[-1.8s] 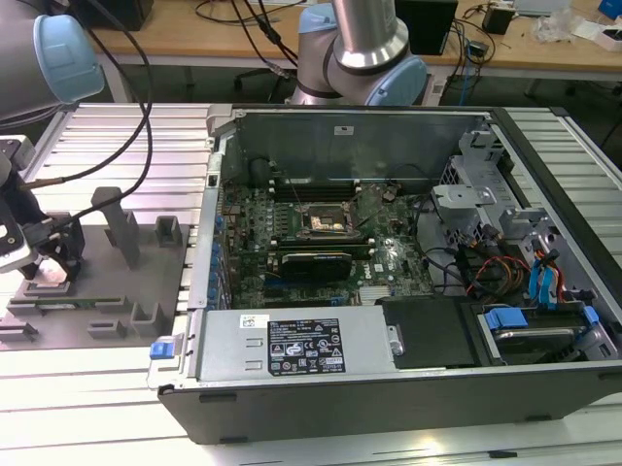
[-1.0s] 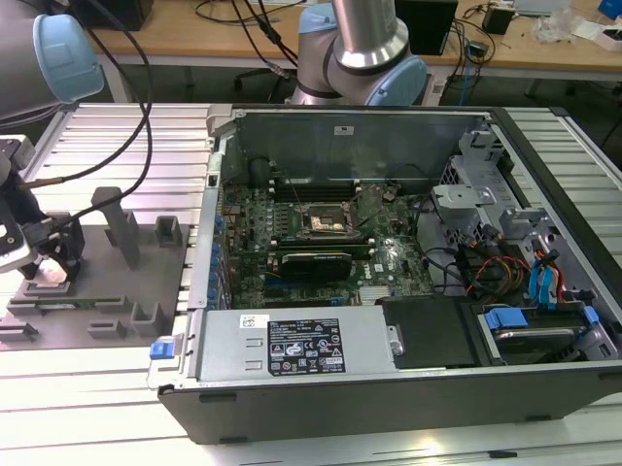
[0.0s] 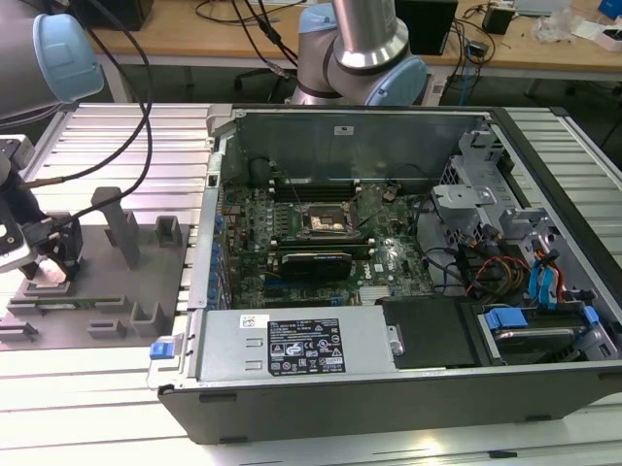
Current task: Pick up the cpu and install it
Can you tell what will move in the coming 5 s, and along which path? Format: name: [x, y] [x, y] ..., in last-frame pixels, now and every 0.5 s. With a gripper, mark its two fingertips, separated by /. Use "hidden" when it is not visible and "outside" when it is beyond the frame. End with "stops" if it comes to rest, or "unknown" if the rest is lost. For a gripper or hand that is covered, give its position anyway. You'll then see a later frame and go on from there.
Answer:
square silver CPU: [50, 273] [47, 270] [44, 266] [37, 258] [30, 250] [21, 241] [12, 230] [6, 222] [3, 215] [0, 205] hidden
gripper: [77, 275]/[45, 277] [76, 273]/[43, 275] [73, 268]/[39, 270] [68, 262]/[34, 264] [61, 253]/[26, 255] [55, 244]/[18, 246] [48, 235]/[11, 237] [43, 227]/[4, 229] [38, 221]/outside [31, 211]/outside [24, 202]/outside

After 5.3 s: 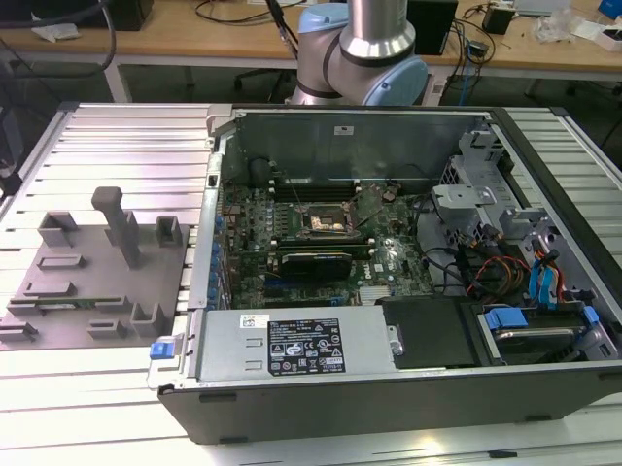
square silver CPU: hidden hidden hidden hidden hidden hidden [0, 156] [7, 156] [17, 156] [32, 156] [46, 156]
gripper: [21, 198]/outside [14, 188]/outside outside [1, 165]/outside [9, 165]/outside [19, 165]/outside [32, 165]/outside [42, 165]/outside [56, 165]/[11, 167] [70, 164]/[25, 166] [84, 164]/[40, 166]

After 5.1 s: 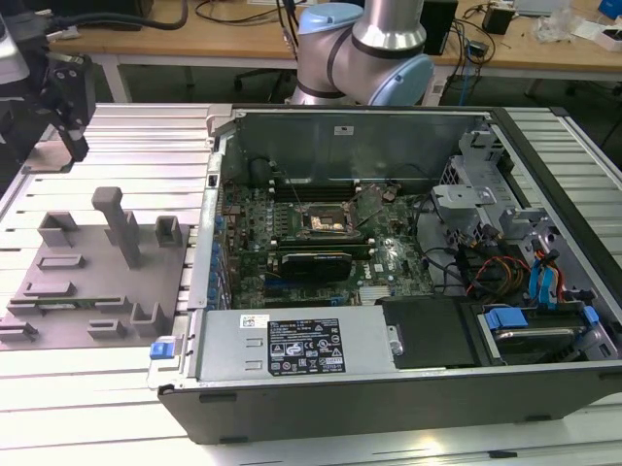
square silver CPU: [49, 156] [62, 156] [76, 156] [91, 156] [106, 156] [119, 156] [136, 156] [153, 156] [169, 155] [185, 155] [201, 155]
gripper: [86, 164]/[42, 166] [100, 164]/[56, 166] [113, 164]/[69, 166] [125, 164]/[81, 166] [139, 164]/[96, 166] [155, 164]/[112, 165] [169, 163]/[126, 165] [186, 163]/[143, 165] [199, 163]/[157, 165] [213, 163]/[171, 165] [228, 163]/[186, 164]

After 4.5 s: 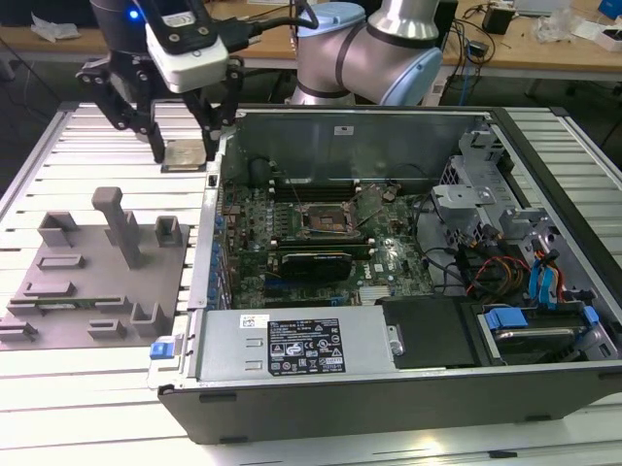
square silver CPU: [185, 155] [201, 155] [220, 155] [239, 155] [256, 155] [273, 155] [293, 155] [315, 155] [332, 155] [338, 156] [340, 159]
gripper: [213, 163]/[171, 165] [228, 163]/[186, 164] [243, 162]/[201, 164] [262, 162]/[220, 164] [278, 162]/[237, 164] [295, 162]/[254, 164] [312, 162]/[272, 163] [335, 161]/[295, 163] [352, 161]/[313, 163] [358, 161]/[319, 163] [358, 165]/[318, 167]

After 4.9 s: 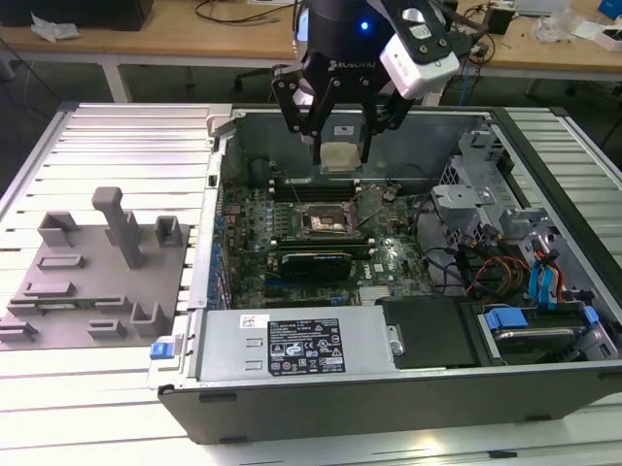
square silver CPU: [340, 157] [339, 164] [339, 170] [338, 177] [337, 183] [336, 182] [336, 180] [335, 179] stops
gripper: [358, 162]/[319, 164] [357, 171]/[318, 173] [355, 180]/[317, 182] [354, 187]/[317, 189] [354, 188]/[318, 190] [354, 188]/[318, 190] [352, 186]/[317, 188] [351, 182]/[316, 184] stops

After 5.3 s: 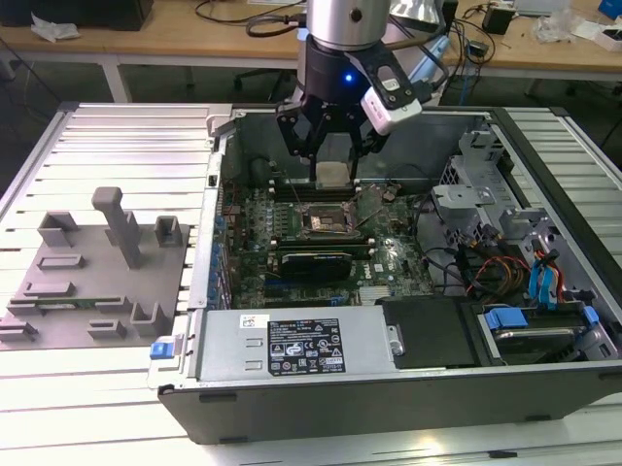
square silver CPU: [332, 176] [331, 177] [330, 179] [329, 181] [330, 182] [331, 183] [332, 184] [333, 185] [334, 187] stops
gripper: [348, 178]/[315, 180] [347, 181]/[314, 182] [346, 183]/[314, 184] [345, 184]/[313, 185] [344, 183]/[313, 184] [344, 184]/[312, 186] [346, 185]/[315, 187] [348, 187]/[317, 188] [348, 189]/[318, 190] [348, 191]/[318, 193] [347, 194]/[318, 195]

